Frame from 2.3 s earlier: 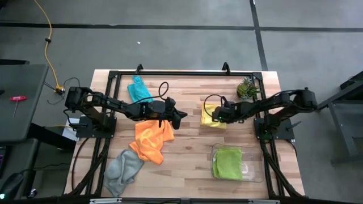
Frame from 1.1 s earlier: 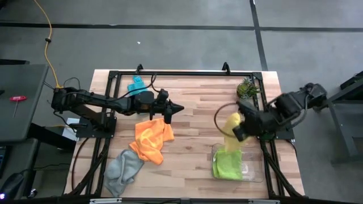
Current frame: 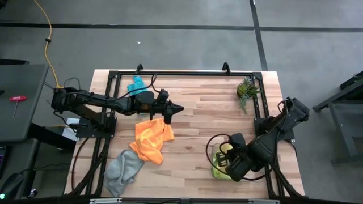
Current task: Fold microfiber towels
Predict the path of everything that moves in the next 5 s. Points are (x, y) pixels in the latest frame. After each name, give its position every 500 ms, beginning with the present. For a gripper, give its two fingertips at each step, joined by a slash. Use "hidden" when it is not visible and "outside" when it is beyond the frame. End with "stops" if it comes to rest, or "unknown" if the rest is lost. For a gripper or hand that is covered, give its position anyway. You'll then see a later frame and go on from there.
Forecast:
orange microfiber towel: (151, 139) (151, 139) (151, 139) (151, 139) (151, 139) (151, 139) (151, 139) (151, 139) (151, 139) (155, 139) (182, 131)
robot's left gripper: (184, 109)/(184, 109) (184, 109)/(184, 109) (184, 107)/(184, 107) (184, 107)/(184, 107) (184, 107)/(184, 107) (183, 108)/(183, 108) (163, 102)/(163, 102) (159, 101)/(159, 101) stops
robot's right gripper: (230, 156)/(230, 156) (226, 158)/(226, 158) (236, 163)/(236, 163) (237, 167)/(238, 167) (242, 163)/(250, 161) (218, 139)/(224, 134) (192, 128)/(194, 123) (189, 123)/(189, 123) (169, 136)/(169, 136) (185, 133)/(185, 133) (213, 123)/(213, 123)

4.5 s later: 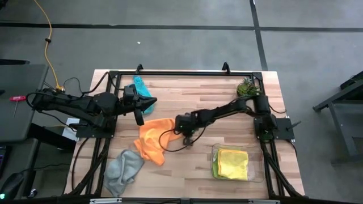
orange microfiber towel: (155, 139) (182, 131) (186, 130) (186, 130) (188, 129) (192, 128) (195, 127) (196, 126) (196, 126) (194, 126) (192, 129)
robot's left gripper: (157, 99)/(157, 99) (156, 102)/(156, 102) (174, 113)/(174, 113) (175, 119)/(175, 119) (171, 118)/(171, 118) (165, 113)/(165, 113) (173, 106)/(173, 106) (178, 112)/(178, 112) (179, 115)/(179, 115) (180, 110)/(180, 110) (179, 106)/(179, 106)
robot's right gripper: (185, 133)/(185, 133) (213, 123)/(213, 123) (214, 124)/(214, 124) (207, 126)/(207, 126) (210, 129)/(210, 129) (224, 124)/(224, 124) (229, 113)/(229, 113) (228, 117)/(232, 116) (225, 117)/(229, 117) (219, 115)/(219, 115) (209, 138)/(209, 138)

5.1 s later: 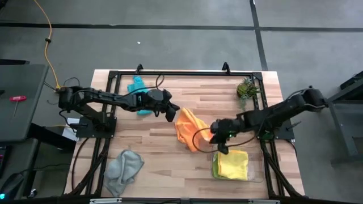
orange microfiber towel: (192, 130) (192, 130) (192, 130) (192, 130) (192, 130) (192, 131) (192, 130) (189, 122) (181, 91) (188, 81) (188, 98)
robot's left gripper: (179, 108)/(180, 109) (184, 110)/(186, 113) (187, 105)/(187, 109) (188, 107)/(187, 111) (189, 107)/(188, 111) (192, 108)/(191, 111) (190, 106)/(190, 106) (181, 91)/(181, 91) (166, 64)/(166, 64) (161, 65)/(161, 65) (161, 100)/(161, 100)
robot's right gripper: (210, 143)/(210, 143) (205, 147)/(205, 147) (205, 147)/(205, 147) (204, 146)/(204, 146) (204, 146)/(204, 146) (204, 146)/(204, 146) (204, 146)/(204, 146) (201, 131)/(201, 131) (207, 93)/(207, 93) (215, 76)/(215, 76) (214, 107)/(214, 107)

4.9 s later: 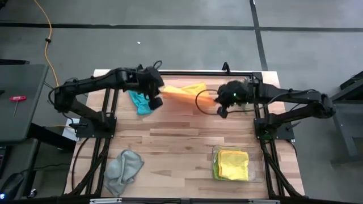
orange microfiber towel: (188, 94) (189, 115) (189, 121) (188, 119) (188, 117) (188, 117) (189, 117) stops
robot's left gripper: (160, 92)/(160, 92) (159, 134)/(159, 134) (156, 140)/(156, 140) (160, 115)/(160, 115) (163, 110)/(163, 110) (162, 107)/(162, 107) (164, 107)/(164, 107) (162, 103)/(163, 104) (158, 95)/(161, 99) (161, 93)/(164, 97) (163, 102)/(164, 106)
robot's right gripper: (214, 101)/(214, 101) (216, 126)/(216, 126) (214, 130)/(214, 130) (216, 113)/(216, 113) (214, 110)/(214, 110) (212, 108)/(212, 108) (212, 105)/(212, 105) (212, 104)/(214, 104) (215, 103)/(222, 100) (214, 102)/(222, 100) (217, 112)/(223, 108)

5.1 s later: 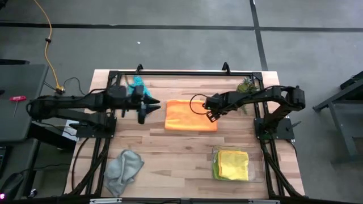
orange microfiber towel: (191, 116) (191, 116) (191, 116) (194, 116) (202, 116) (207, 116) (206, 116) (199, 115) stops
robot's left gripper: (160, 102)/(161, 106) (147, 98)/(148, 102) (149, 97)/(149, 101) stops
robot's right gripper: (216, 114)/(223, 109) (219, 118)/(226, 118) (213, 116)/(220, 116) (209, 118)/(216, 117) (218, 116)/(218, 116) (230, 116)/(230, 116) (220, 110)/(220, 110) (205, 110)/(205, 110) (194, 113)/(194, 113) (187, 112)/(191, 113) (203, 110)/(210, 110)

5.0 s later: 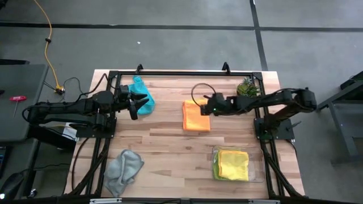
orange microfiber towel: (196, 116) (196, 116) (196, 116) (211, 118) (231, 128) (235, 152) (240, 167) (240, 169) (237, 167) stops
robot's right gripper: (203, 110)/(210, 110) (203, 119)/(210, 119) (203, 119)/(205, 119) (213, 115)/(213, 115) (233, 121)/(233, 121) (244, 161)/(244, 161) (245, 164)/(245, 164) (248, 166)/(248, 166) (247, 164)/(247, 164) (243, 165)/(243, 165) (243, 164)/(243, 164)

